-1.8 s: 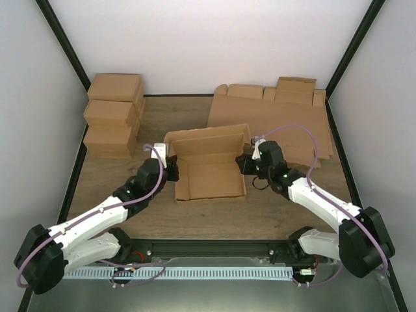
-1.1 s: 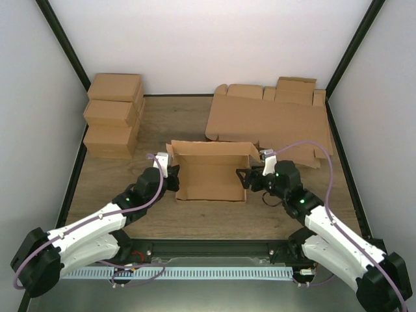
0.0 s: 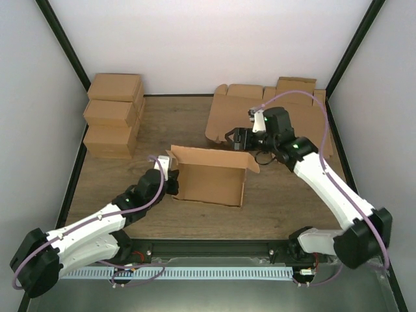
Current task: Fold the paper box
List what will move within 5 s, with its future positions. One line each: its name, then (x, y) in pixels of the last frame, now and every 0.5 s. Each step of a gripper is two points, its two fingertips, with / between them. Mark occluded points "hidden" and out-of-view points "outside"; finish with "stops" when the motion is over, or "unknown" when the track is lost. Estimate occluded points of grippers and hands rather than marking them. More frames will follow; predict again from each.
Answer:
brown cardboard box: (210, 176) (211, 179) (210, 181) (210, 184) (213, 185) (213, 185) (213, 186) (209, 186) (203, 187) stops
robot's left gripper: (178, 172)/(179, 172) (172, 184)/(183, 185) (157, 164)/(178, 159) (168, 167)/(188, 166) (172, 173)/(191, 173) (176, 180)/(190, 180) (181, 180)/(191, 180) (173, 185)/(183, 184) (159, 182)/(179, 177) (153, 178)/(174, 172) (168, 187)/(185, 182)
robot's right gripper: (226, 136)/(243, 137) (216, 158)/(229, 158) (218, 170)/(229, 170) (219, 174)/(229, 173) (227, 171)/(241, 170) (237, 184)/(251, 186) (239, 187)/(249, 189) (233, 191)/(242, 192) (226, 182)/(244, 183) (228, 172)/(246, 169) (217, 167)/(229, 163)

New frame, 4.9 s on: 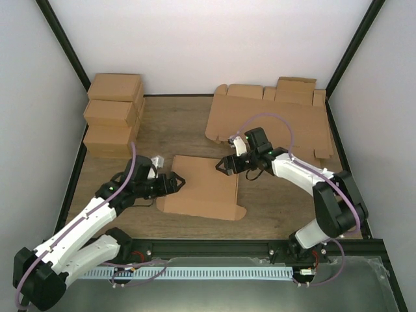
brown cardboard box: (203, 187) (203, 187) (203, 187) (203, 187) (204, 183) (205, 175) (204, 169) stops
robot's left gripper: (168, 187)/(185, 182) (183, 201)/(198, 198) (187, 209)/(202, 205) (185, 217)/(197, 212) (189, 216)/(199, 212) (200, 211)/(204, 209) (203, 210)/(203, 210) (200, 187)/(201, 187) (206, 181)/(207, 181) (209, 179)/(210, 179) (201, 184)/(203, 184)
robot's right gripper: (217, 167)/(229, 163) (212, 165)/(221, 162) (207, 156)/(215, 150) (208, 159)/(211, 156) (210, 157)/(211, 156) (212, 153)/(213, 152) (213, 154)/(214, 154) (213, 157)/(214, 157) (213, 160)/(214, 159) (211, 171)/(213, 170) (209, 176)/(213, 173)

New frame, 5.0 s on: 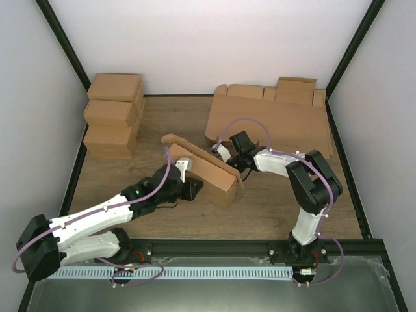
robot's left gripper: (201, 184)/(203, 184) (200, 181)/(204, 181) (188, 180)/(194, 180) (186, 180)/(196, 179) (188, 177)/(200, 176) (192, 174)/(205, 173) (193, 174)/(206, 173) stops
robot's right gripper: (209, 176)/(212, 173) (211, 176)/(215, 174) (213, 172)/(218, 169) (215, 159)/(223, 154) (219, 165)/(230, 155) (223, 179)/(236, 171) (231, 184)/(245, 181) (228, 182)/(246, 179) (216, 174)/(235, 162) (217, 182)/(234, 168) (217, 189)/(231, 174)

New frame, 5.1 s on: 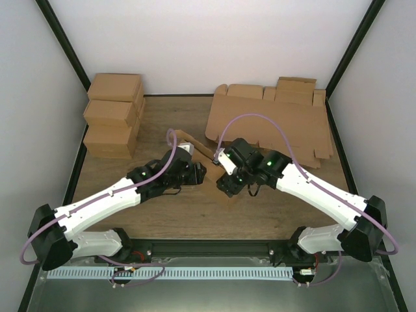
brown cardboard box: (207, 169) (207, 169) (203, 169) (198, 172) (196, 176) (197, 176) (197, 175) (198, 176) stops
robot's left gripper: (193, 171)/(206, 170) (154, 144)/(170, 142) (155, 130)/(173, 135) (157, 128)/(170, 139) (162, 131)/(172, 145) (167, 136)/(171, 142) (165, 137)/(173, 147) (158, 130)/(173, 144) (162, 130)/(175, 147) (157, 128)/(174, 145) (156, 127)/(174, 143)
robot's right gripper: (218, 187)/(231, 174) (221, 185)/(232, 174) (220, 185)/(230, 174) (218, 187)/(227, 175) (216, 191)/(225, 179) (216, 190)/(225, 179) (216, 189)/(225, 177) (215, 188)/(225, 175) (214, 188)/(225, 175) stops

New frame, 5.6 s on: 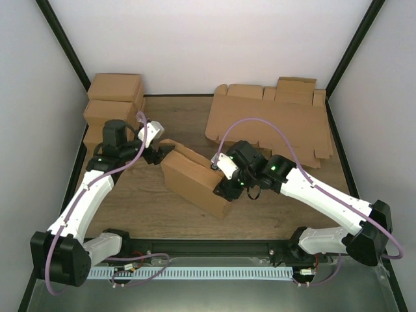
robot's left gripper: (162, 132)/(174, 146) (164, 137)/(171, 147) (164, 141)/(168, 145) (166, 142)/(167, 142) (167, 145)/(168, 146) (167, 147)/(168, 148) (166, 152)/(167, 152) stops
robot's right gripper: (214, 192)/(224, 179) (214, 192)/(224, 179) (214, 193)/(223, 179) (212, 193)/(224, 177) (209, 185)/(222, 169) (213, 181)/(226, 168) (213, 180)/(228, 167) (216, 175)/(235, 163) (232, 180)/(249, 175) (228, 185)/(236, 184) (231, 188)/(236, 187)

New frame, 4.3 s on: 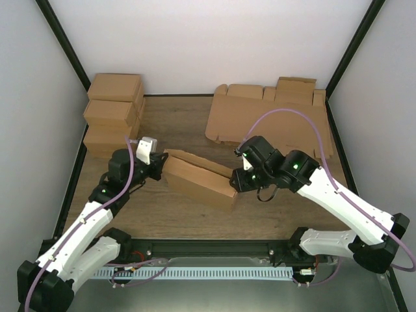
robot's left gripper: (167, 154)/(168, 155) (167, 154)/(167, 154) (168, 155)/(169, 155) (169, 155)/(170, 155) (169, 155)/(170, 155) (170, 155)/(170, 155) (169, 155)/(170, 155) (168, 158)/(169, 158) (161, 159)/(162, 159) (156, 158)/(156, 158) (159, 161)/(159, 161)
robot's right gripper: (230, 183)/(238, 181) (230, 186)/(235, 186) (233, 190)/(237, 189) (238, 192)/(238, 192) (236, 192)/(236, 192) (236, 193)/(236, 193) (236, 193)/(236, 193) (236, 192)/(236, 192) (233, 182)/(233, 182) (229, 163)/(230, 163) (229, 167)/(236, 165)

